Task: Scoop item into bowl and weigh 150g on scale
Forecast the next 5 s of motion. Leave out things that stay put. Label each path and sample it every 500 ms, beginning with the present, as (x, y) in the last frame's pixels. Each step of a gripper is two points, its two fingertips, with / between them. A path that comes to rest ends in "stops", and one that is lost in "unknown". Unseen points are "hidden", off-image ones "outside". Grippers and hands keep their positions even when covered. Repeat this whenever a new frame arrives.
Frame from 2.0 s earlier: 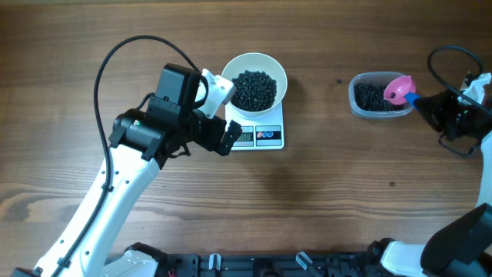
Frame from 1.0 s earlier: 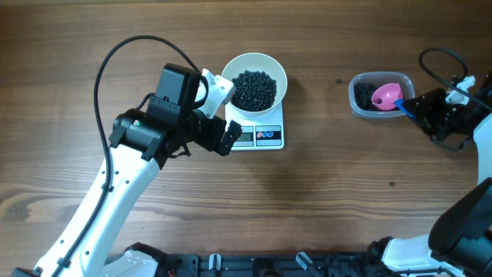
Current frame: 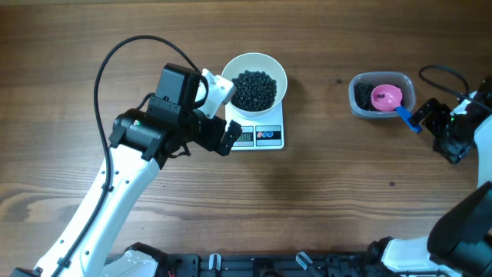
robot's right gripper: (412, 119)/(438, 146) (428, 110)/(462, 135) (419, 114)/(455, 137) (422, 111)/(446, 144) (436, 91)/(459, 124) (416, 59)/(454, 82) (427, 77)/(479, 95) (405, 113)/(451, 127) (396, 128)/(438, 140) (386, 134)/(429, 144) (378, 137)/(421, 144)

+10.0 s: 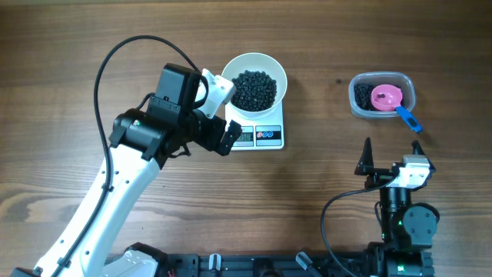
robot's left gripper: (207, 112)/(240, 133) (207, 112)/(240, 133) (207, 110)/(241, 131) (167, 105)/(209, 119) (124, 114)/(168, 115) (105, 127)/(150, 123) (106, 142)/(150, 138) (111, 143)/(153, 140) (125, 141)/(166, 142) (139, 146)/(177, 148) (138, 145)/(178, 149)

